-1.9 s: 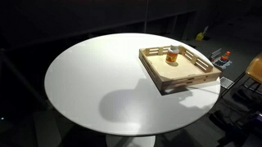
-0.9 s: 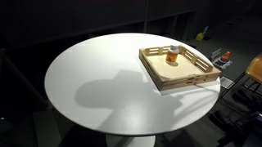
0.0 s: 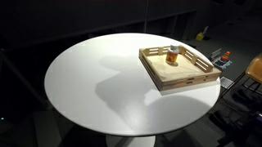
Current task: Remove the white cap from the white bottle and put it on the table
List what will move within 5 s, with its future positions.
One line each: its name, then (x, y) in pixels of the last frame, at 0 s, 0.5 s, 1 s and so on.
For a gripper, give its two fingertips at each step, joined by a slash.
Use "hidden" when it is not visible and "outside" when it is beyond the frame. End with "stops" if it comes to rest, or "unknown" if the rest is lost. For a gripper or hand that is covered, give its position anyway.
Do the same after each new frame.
black robot gripper: (217, 4)/(237, 4) (207, 8)/(226, 10) (206, 11)/(226, 12) (192, 26)/(210, 27) (182, 34)/(200, 34) (173, 42)/(190, 41) (168, 47)/(183, 45) (166, 48)/(179, 46) (166, 47)/(177, 46) (167, 45)/(176, 44) (168, 43)/(180, 41)

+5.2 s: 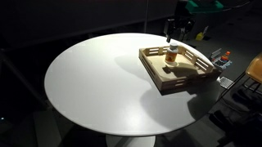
white bottle cap: (174, 46) (174, 46) (174, 46) (174, 46) (174, 46) (174, 46) (175, 45) (176, 45) (174, 45) (173, 44) (168, 49)
black robot gripper: (168, 42)/(181, 40) (171, 44)/(184, 41) (172, 46)/(185, 42) (171, 47)/(184, 43) (171, 48)/(184, 44) (172, 48)/(182, 45) (173, 48)/(180, 46) (173, 48)/(180, 46) (171, 47)/(179, 45) (172, 45)/(178, 43) (174, 43)/(177, 42)

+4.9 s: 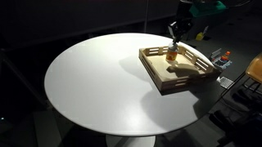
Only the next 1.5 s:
white bottle cap: (172, 45) (159, 62) stops
black robot gripper: (174, 43)/(177, 42) (174, 43)/(177, 42) (178, 39)/(190, 36) (189, 29)/(208, 26)

